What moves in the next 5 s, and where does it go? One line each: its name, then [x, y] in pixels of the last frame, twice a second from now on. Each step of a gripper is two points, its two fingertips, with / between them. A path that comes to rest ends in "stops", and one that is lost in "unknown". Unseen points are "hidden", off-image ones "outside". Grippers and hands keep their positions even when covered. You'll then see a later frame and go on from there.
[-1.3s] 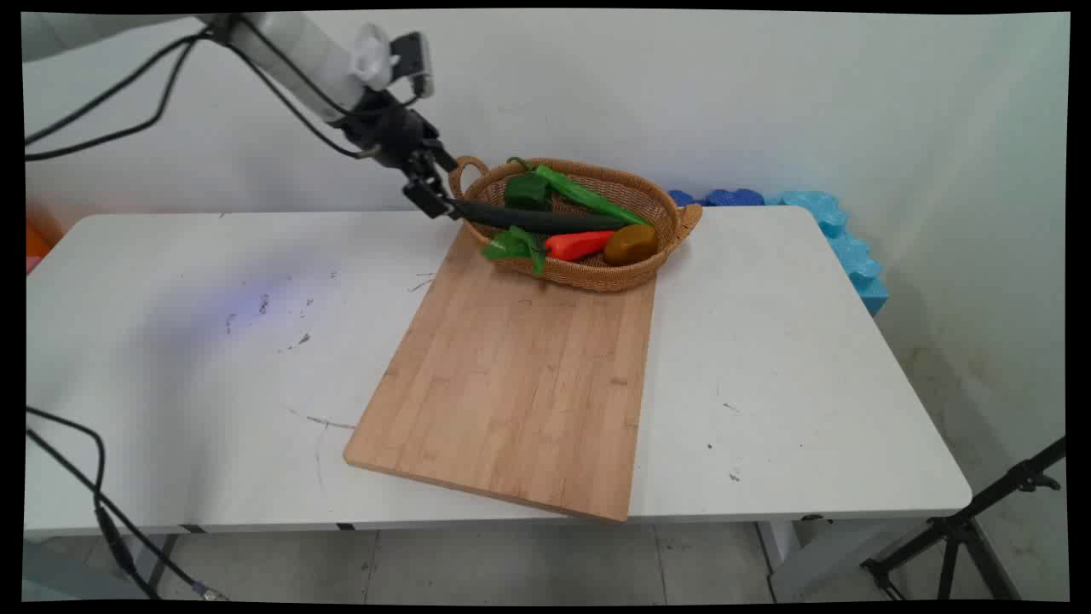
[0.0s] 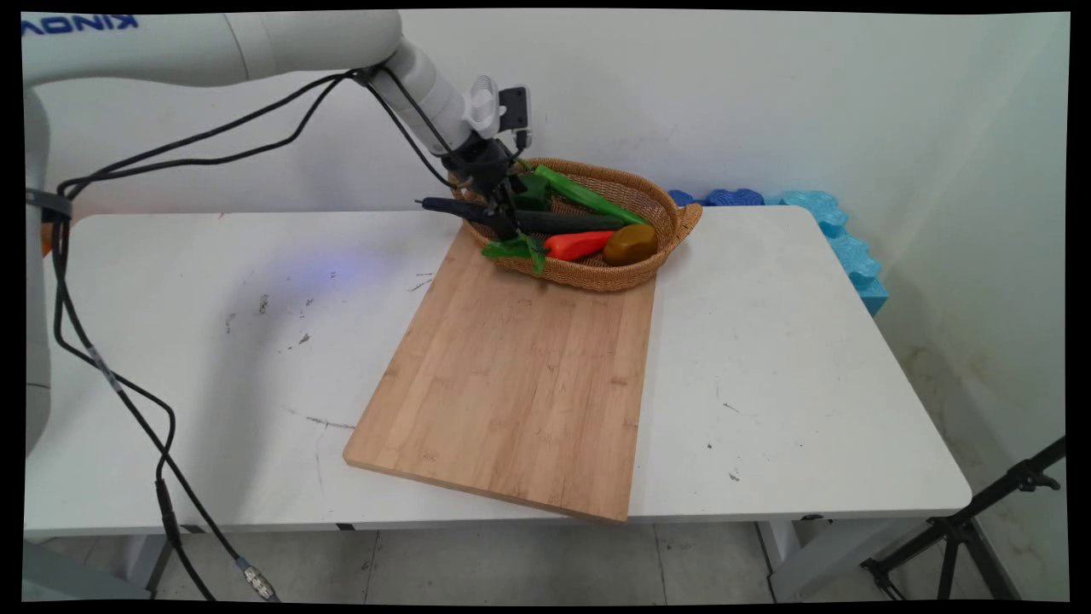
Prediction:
dark green cucumber: [530, 220] [530, 220] [530, 219] [530, 218] [528, 216] [518, 202] [501, 189] [485, 195] [478, 225] [482, 261] [488, 293]
black robot gripper: [510, 239]/[523, 189] [517, 243]/[529, 197] [519, 238]/[528, 206] [520, 232]/[527, 213] [518, 229]/[525, 210] [507, 216]/[515, 197] [488, 203]/[497, 184] [465, 211]/[476, 190] [455, 241]/[467, 219] [460, 278]/[470, 256] [469, 308]/[478, 288]

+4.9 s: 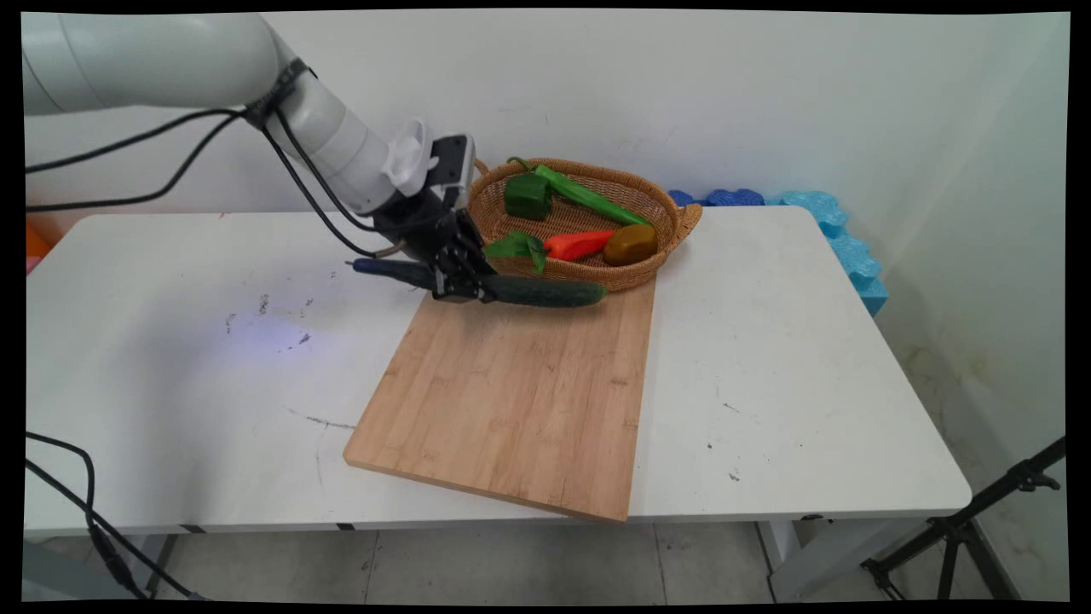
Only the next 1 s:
dark green cucumber: [486, 287] [493, 309] [499, 319]
black robot gripper: [467, 302]/[476, 281] [476, 326]/[483, 303] [488, 348]/[499, 302]

